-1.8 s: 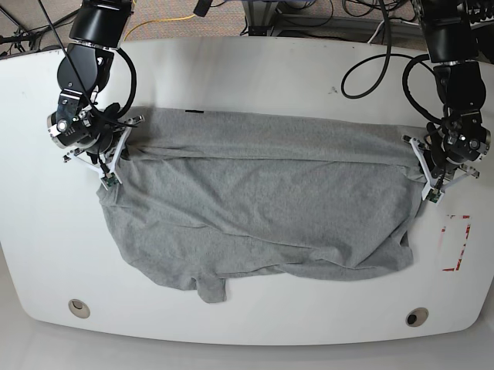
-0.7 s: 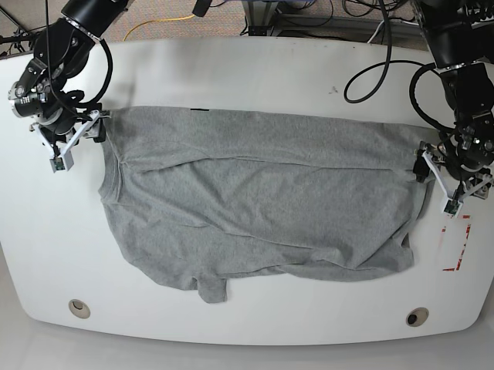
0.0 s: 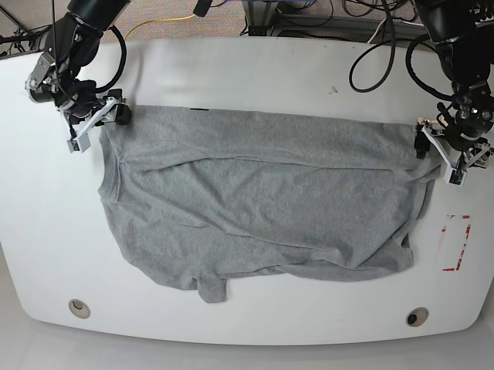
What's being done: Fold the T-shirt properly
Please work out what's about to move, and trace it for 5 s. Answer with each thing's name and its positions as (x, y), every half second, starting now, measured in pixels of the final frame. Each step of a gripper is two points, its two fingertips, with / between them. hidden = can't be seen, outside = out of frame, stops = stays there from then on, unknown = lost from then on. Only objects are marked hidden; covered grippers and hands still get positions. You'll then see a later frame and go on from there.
grey T-shirt: (261, 194) (265, 194) (269, 193) (270, 159) (269, 144) (268, 136) stops
robot's left gripper: (457, 173)/(422, 164) (450, 161)/(417, 154) (432, 154)/(431, 154) (432, 114)/(431, 114) (428, 81)/(427, 81) (451, 92)/(427, 81) (478, 133)/(451, 122) (492, 190)/(463, 185) (478, 214)/(451, 213) (462, 216)/(436, 216) (456, 213)/(431, 213)
robot's right gripper: (125, 125)/(106, 125) (127, 128)/(108, 127) (125, 125)/(123, 125) (113, 96)/(111, 96) (108, 66)/(106, 66) (99, 74)/(69, 77) (102, 119)/(72, 124) (119, 164)/(90, 169) (141, 209)/(116, 212) (152, 218)/(128, 219) (155, 213)/(131, 215)

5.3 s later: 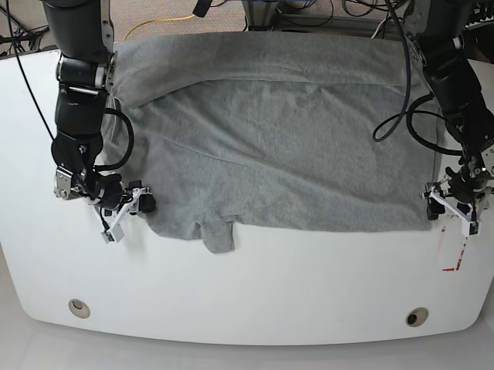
grey T-shirt: (267, 133) (267, 133) (267, 133) (267, 133) (267, 134) (267, 126) (264, 104) (261, 95) (262, 91) (264, 87) (264, 87)
robot's left gripper: (458, 221)/(434, 223) (458, 217)/(432, 227) (435, 219)/(408, 225) (423, 223)/(422, 223) (422, 237)/(420, 237) (435, 213)/(433, 212) (442, 170)/(440, 170) (446, 135)/(445, 135) (445, 114)/(443, 113) (443, 102)/(441, 101) (448, 115)/(429, 108)
robot's right gripper: (152, 212)/(141, 213) (152, 212)/(150, 213) (153, 212)/(150, 213) (152, 213)/(149, 213) (136, 224)/(134, 225) (108, 208)/(107, 208) (104, 161)/(102, 161) (112, 121)/(110, 122) (119, 99)/(116, 99) (108, 89)/(89, 90) (98, 121)/(67, 120)

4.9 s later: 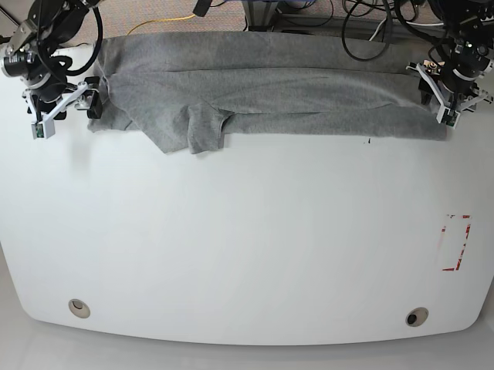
robot's left gripper: (446, 116)/(428, 109) (436, 106)/(418, 100) (434, 107)/(417, 102) (434, 107)/(417, 101) (434, 107)/(417, 101) (435, 107)/(417, 101) (435, 107)/(417, 101) (435, 107)/(417, 101) (440, 110)/(422, 104) (439, 113)/(422, 108) (439, 113)/(421, 108)
robot's right gripper: (95, 118)/(65, 118) (108, 124)/(84, 123) (76, 117)/(75, 116) (80, 111)/(53, 106) (134, 125)/(104, 130) (155, 128)/(128, 132) (158, 130)/(156, 131) (148, 121)/(148, 121) (138, 98)/(138, 98) (132, 72)/(131, 72) (138, 60)/(132, 61)

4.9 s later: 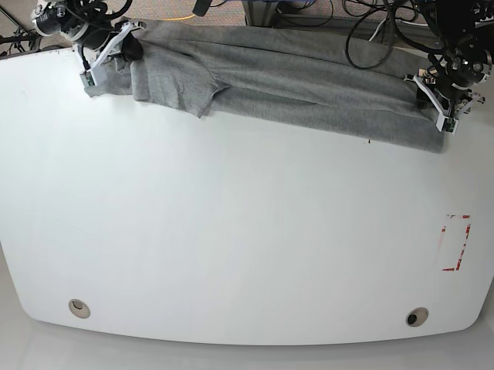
grey T-shirt: (269, 79) (269, 79) (263, 95) (257, 107) (246, 114) (246, 114) (246, 114) (246, 113) (241, 113) (223, 114) (207, 114)
robot's left gripper: (439, 113)/(421, 108) (439, 113)/(421, 108) (438, 115)/(421, 110) (434, 128)/(416, 123) (467, 135)/(442, 133) (449, 130)/(428, 128) (431, 127)/(409, 124) (414, 124)/(402, 123) (403, 124)/(401, 124) (333, 129)/(331, 128) (273, 144)/(271, 142)
robot's right gripper: (137, 60)/(136, 61) (144, 61)/(123, 64) (134, 92)/(117, 92) (123, 124)/(105, 124) (115, 128)/(97, 127) stops

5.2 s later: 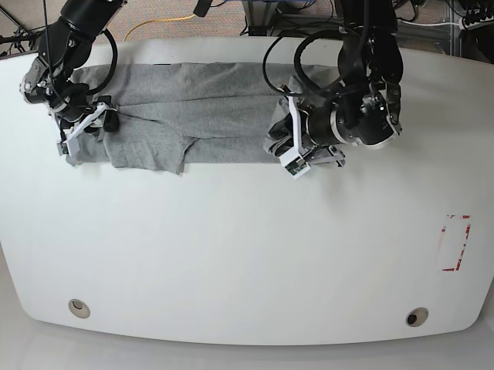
grey T-shirt: (204, 114) (197, 114) (196, 114) (196, 113) (197, 112) (197, 112) (197, 112) (197, 113) (198, 115) (193, 129) (195, 138)
robot's left gripper: (271, 141)/(269, 139) (228, 151)/(214, 127) (278, 163)/(260, 139) (306, 127)/(298, 117) (306, 115)/(298, 106) (306, 115)/(299, 107) (306, 116)/(299, 107) (307, 116)/(299, 108) (305, 117)/(297, 109) (275, 140)/(267, 133) (247, 139)/(239, 131)
robot's right gripper: (114, 128)/(96, 127) (114, 128)/(96, 127) (113, 128)/(96, 127) (113, 129)/(94, 129) (87, 139)/(53, 133) (74, 124)/(49, 112) (89, 131)/(66, 119) (111, 126)/(86, 117) (115, 112)/(106, 111) (101, 134)/(97, 134) (165, 147)/(161, 149)

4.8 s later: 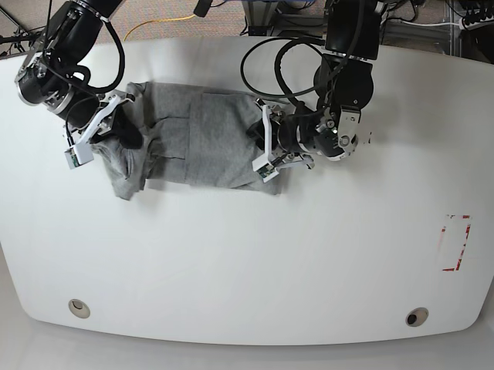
grey T-shirt: (190, 138) (204, 138) (208, 138) (213, 138) (217, 138) (218, 138) (219, 138) (219, 138) (220, 139) stops
robot's left gripper: (256, 142)/(249, 134) (240, 136)/(233, 128) (247, 141)/(234, 127) (306, 186)/(283, 168) (391, 172)/(367, 159) (409, 162)/(386, 152) (408, 161)/(385, 149) (404, 158)/(380, 146) (403, 158)/(380, 146) (349, 158)/(328, 139) (272, 150)/(256, 124)
robot's right gripper: (133, 147)/(129, 149) (202, 150)/(198, 152) (228, 141)/(198, 157) (224, 135)/(191, 158) (211, 124)/(177, 144) (300, 93)/(272, 126) (250, 111)/(220, 142) (248, 124)/(218, 153) (301, 175)/(274, 198) (264, 198)/(236, 221) (185, 176)/(174, 182)

